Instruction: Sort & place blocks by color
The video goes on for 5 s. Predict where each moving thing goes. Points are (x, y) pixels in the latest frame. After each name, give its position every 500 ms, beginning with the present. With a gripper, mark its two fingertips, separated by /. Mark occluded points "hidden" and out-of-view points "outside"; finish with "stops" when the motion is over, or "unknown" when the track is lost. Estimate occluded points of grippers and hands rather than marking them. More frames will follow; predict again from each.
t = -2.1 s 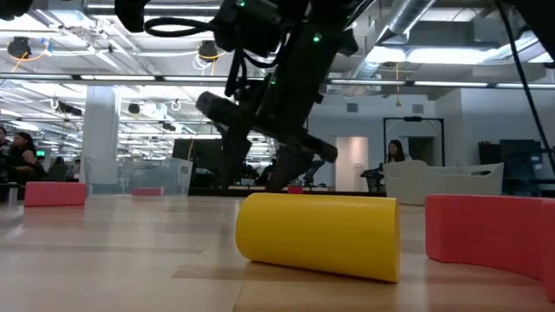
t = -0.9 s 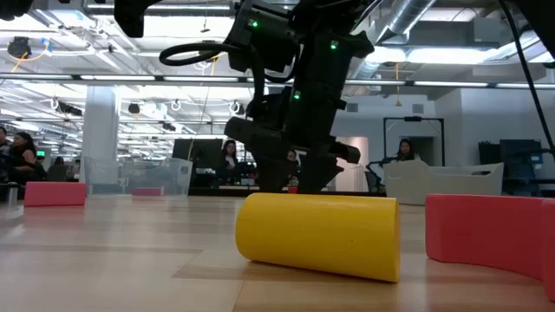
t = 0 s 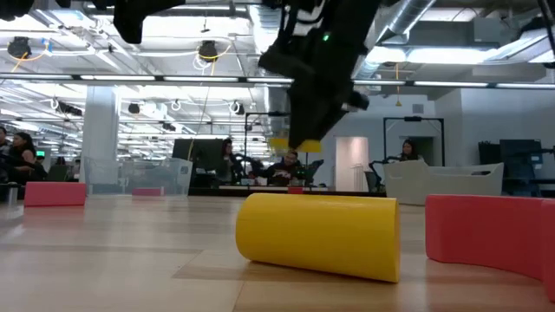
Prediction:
small yellow block: (295, 145) (356, 143) (404, 142) hidden hidden hidden hidden hidden hidden hidden hidden
robot's left gripper: outside (184, 4)/outside (184, 8)/outside (186, 11)/outside (186, 13)/outside (186, 12)/outside (184, 34)/(181, 9) (159, 79)/(161, 62) (114, 119)/(111, 118) (89, 122)/(82, 129) (76, 152)/(73, 151)
robot's right gripper: (293, 149)/(301, 150) (342, 135)/(348, 137) (405, 153)/(412, 153) (418, 195)/(427, 194) (411, 192)/(427, 192) (408, 149)/(423, 152) (391, 82)/(398, 93) (400, 39)/(401, 51) (413, 21)/(412, 35) (414, 18)/(413, 32) (421, 5)/(418, 21)

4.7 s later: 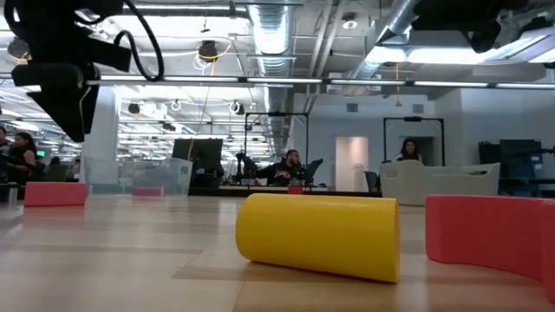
red rectangular block: (55, 194) (55, 194) (55, 194) (57, 194) (71, 193) (198, 81) (272, 15) (310, 17) (328, 23) (340, 20) (341, 14)
robot's left gripper: (88, 133)/(80, 141) (69, 163)/(67, 158) (34, 195)/(25, 204) (42, 205)/(34, 209) (50, 204)/(45, 208) (203, 109)/(201, 101) (286, 13)/(285, 1) (333, 32)/(331, 19) (352, 38)/(352, 24) (352, 41)/(353, 26) (356, 26)/(356, 11)
robot's right gripper: (416, 11)/(414, 26) (420, 5)/(418, 21) (421, 6)/(418, 22) (427, 3)/(423, 20) (424, 5)/(421, 21) (400, 26)/(401, 38) outside/(364, 15) outside/(320, 23) outside/(307, 27) outside/(316, 15) outside/(318, 25)

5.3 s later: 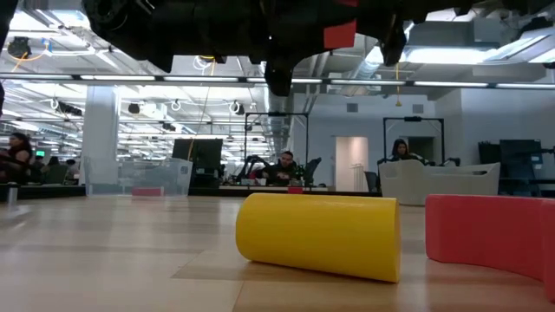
red rectangular block: (341, 17) (367, 24) hidden hidden hidden hidden hidden hidden hidden hidden hidden
robot's left gripper: (355, 30)/(356, 15) (354, 46)/(355, 16) (343, 93)/(345, 63) (341, 99)/(344, 69) (344, 89)/(344, 53) (345, 88)/(345, 49) (345, 85)/(346, 46) (348, 73)/(347, 31) (351, 64)/(347, 21) (346, 83)/(346, 47) (330, 126)/(336, 100)
robot's right gripper: outside/(317, 18) (337, 10)/(338, 29) (449, 25)/(449, 49) outside outside outside outside outside outside outside outside

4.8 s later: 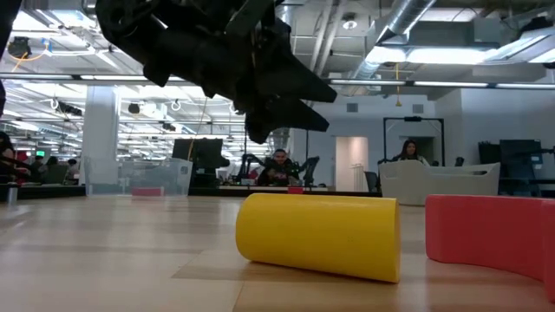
small red cube: (295, 192) (295, 192) (295, 192) (295, 192) (295, 192) (295, 192) (295, 192) (299, 191) (284, 153) (246, 99) (169, 142)
robot's left gripper: (330, 125)/(336, 100) (329, 126)/(336, 102) (313, 137)/(323, 117) (285, 104)/(298, 99) (280, 129)/(288, 128) (286, 169)/(294, 174) (294, 190)/(300, 197) (295, 193)/(296, 195) (285, 156)/(286, 156) (241, 92)/(243, 89) (149, 141)/(153, 142)
robot's right gripper: outside outside outside (508, 69)/(514, 91) (465, 60)/(469, 84) (464, 52)/(463, 76) (464, 50)/(462, 74) (462, 48)/(461, 73) (461, 47)/(460, 73) (459, 44)/(458, 70) (445, 28)/(443, 58)

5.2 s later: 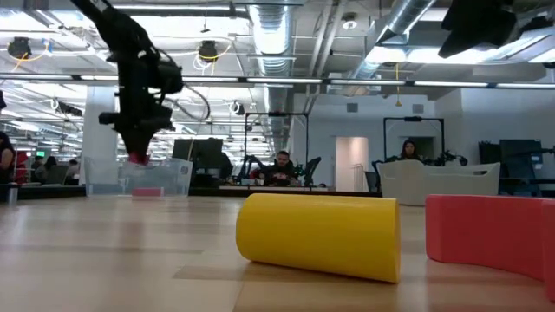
small red cube: (139, 159) (131, 188) stops
yellow cylinder: (318, 237) (318, 237) (318, 237) (318, 237) (318, 237) (318, 237) (322, 236) (333, 234) (342, 231) (344, 163) (362, 86)
robot's left gripper: (135, 158)/(140, 159) (134, 175)/(144, 179) (174, 124)/(188, 121) (215, 32)/(220, 12) (219, 21)/outside (204, 38)/(202, 7) (204, 46)/(202, 15) (203, 50)/(201, 19) stops
robot's right gripper: (444, 29)/(441, 59) (444, 29)/(441, 58) outside/(405, 35) (376, 58)/(376, 95) (342, 56)/(335, 107) (338, 109)/(350, 165) (307, 109)/(325, 157) (355, 253)/(360, 244) (374, 273)/(374, 259) (387, 223)/(383, 220) (354, 85)/(359, 91)

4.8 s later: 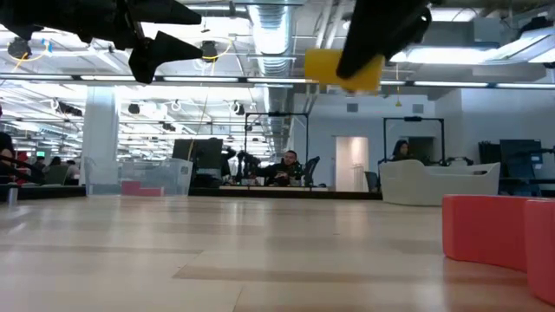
yellow cylinder: (343, 69) (389, 111) hidden hidden hidden hidden hidden hidden hidden hidden hidden
robot's left gripper: (203, 51)/(201, 21) (203, 51)/(200, 20) (203, 50)/(200, 20) (202, 52)/(200, 21) (201, 58)/(199, 28) (177, 95)/(169, 64) (178, 68)/(172, 37) (208, 55)/(209, 26) outside outside outside
robot's right gripper: (347, 87)/(351, 92) (380, 115)/(387, 120) (420, 158)/(432, 160) (422, 178)/(442, 178) (409, 141)/(424, 145) (396, 79)/(401, 89) (407, 81)/(407, 91) (424, 85)/(417, 100) (437, 63)/(422, 89) (494, 170)/(462, 183) (488, 220)/(467, 219)

